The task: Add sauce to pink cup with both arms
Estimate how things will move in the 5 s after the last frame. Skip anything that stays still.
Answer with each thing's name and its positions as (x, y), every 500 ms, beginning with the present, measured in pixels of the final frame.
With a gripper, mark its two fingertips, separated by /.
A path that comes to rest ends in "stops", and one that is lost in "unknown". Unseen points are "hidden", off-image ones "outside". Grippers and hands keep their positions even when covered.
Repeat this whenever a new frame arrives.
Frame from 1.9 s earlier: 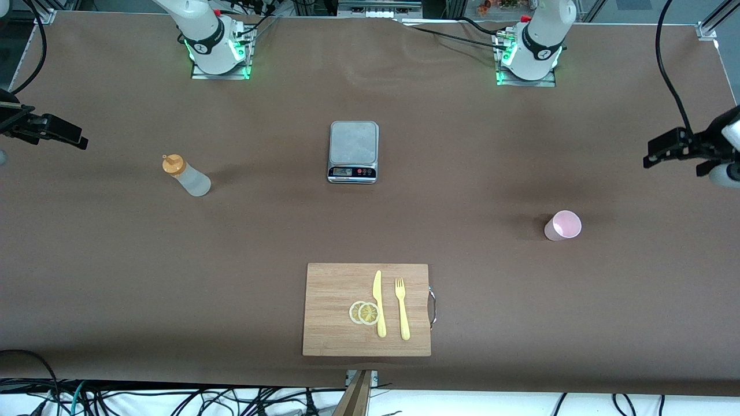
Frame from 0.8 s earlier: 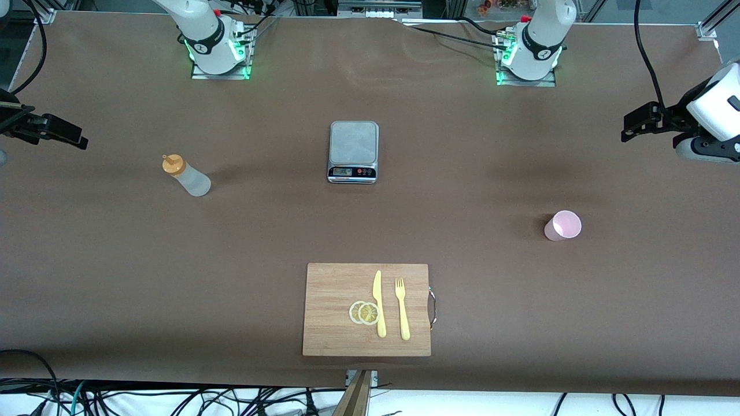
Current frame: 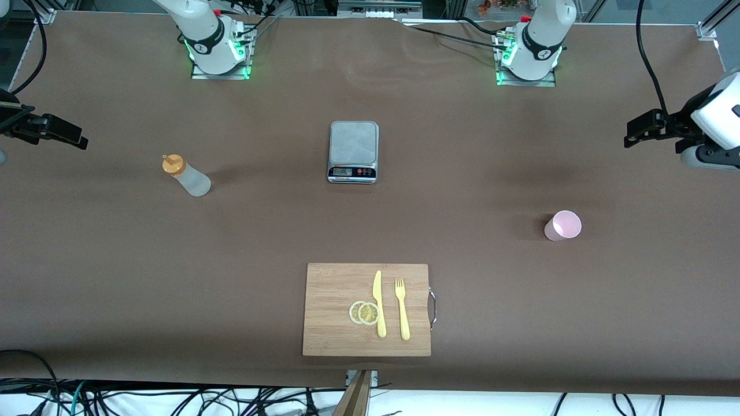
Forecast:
pink cup: (563, 225) (563, 225) (563, 225) (563, 225) (563, 225) (563, 225) (562, 226) (528, 220) (448, 185) (376, 144) (360, 139)
robot's left gripper: (628, 143)/(675, 147) (629, 170)/(672, 172) (603, 199)/(642, 200) (583, 217)/(618, 220) (572, 225)/(603, 229) (566, 224)/(592, 227) (576, 226)/(579, 226) (551, 225)/(552, 225) (454, 182)/(455, 183) (389, 141)/(390, 141) (372, 136)/(373, 136)

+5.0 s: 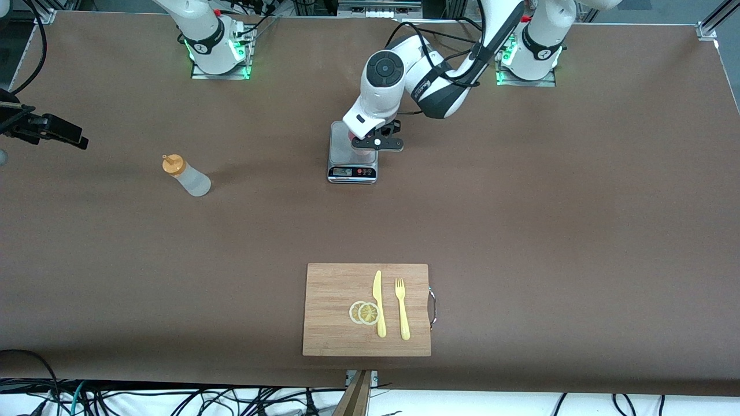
sauce bottle with orange cap: (187, 176) (187, 176) (187, 176) (187, 176) (187, 176) (187, 176) (187, 176) (194, 176) (204, 177) (213, 178) (243, 173)
robot's left gripper: (373, 136)/(374, 136) (365, 140)/(374, 141) (353, 136)/(385, 135) (429, 165)/(467, 164) (557, 182)/(602, 183) (627, 161)/(675, 163) stops
robot's right gripper: (40, 140)/(84, 145) (44, 143)/(88, 147) (81, 177)/(109, 156) (119, 195)/(124, 162) (157, 191)/(155, 160) (180, 190)/(178, 161) (197, 192)/(194, 163) (206, 187)/(203, 167) (210, 182)/(208, 172) (218, 180)/(215, 171) (252, 176)/(250, 167)

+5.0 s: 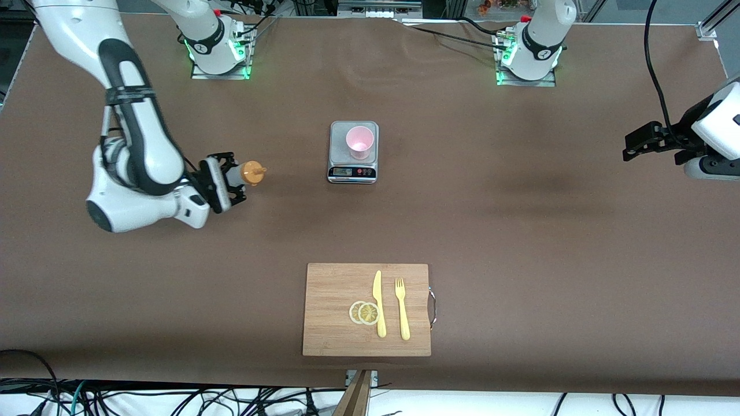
sauce bottle with orange cap: (240, 174) (273, 154) (296, 143) (305, 140) (310, 137) (311, 134) (312, 135) (312, 135) (308, 139) (290, 150) (239, 163)
robot's right gripper: (250, 177)/(247, 168) (271, 160)/(269, 151) (290, 148)/(289, 139) (302, 144)/(302, 135) (305, 142)/(305, 133) (305, 138)/(305, 129) (306, 141)/(306, 132) (305, 142)/(305, 133) (304, 143)/(304, 135) (287, 158)/(286, 149) (245, 175)/(243, 166)

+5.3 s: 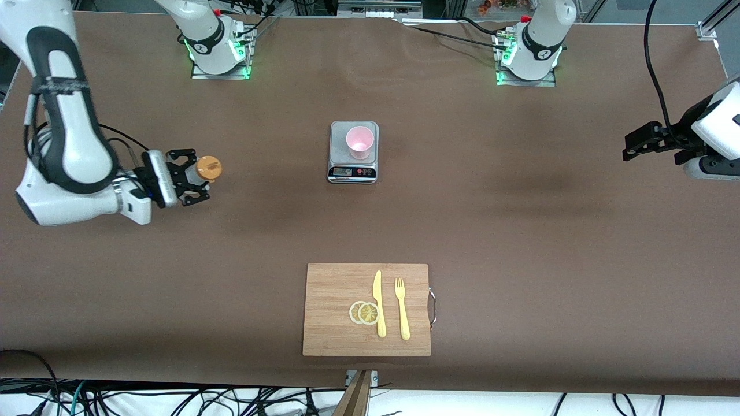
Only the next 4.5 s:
sauce bottle with orange cap: (201, 171) (192, 173) (183, 174) (186, 183) stops
robot's right gripper: (215, 176)/(213, 167) (208, 172)/(205, 163) (201, 174)/(198, 166) (205, 186)/(203, 178) (197, 195)/(192, 172) (158, 198)/(150, 169) (110, 198)/(111, 163) (93, 177)/(119, 148) (84, 156)/(126, 150) (41, 134)/(87, 134)

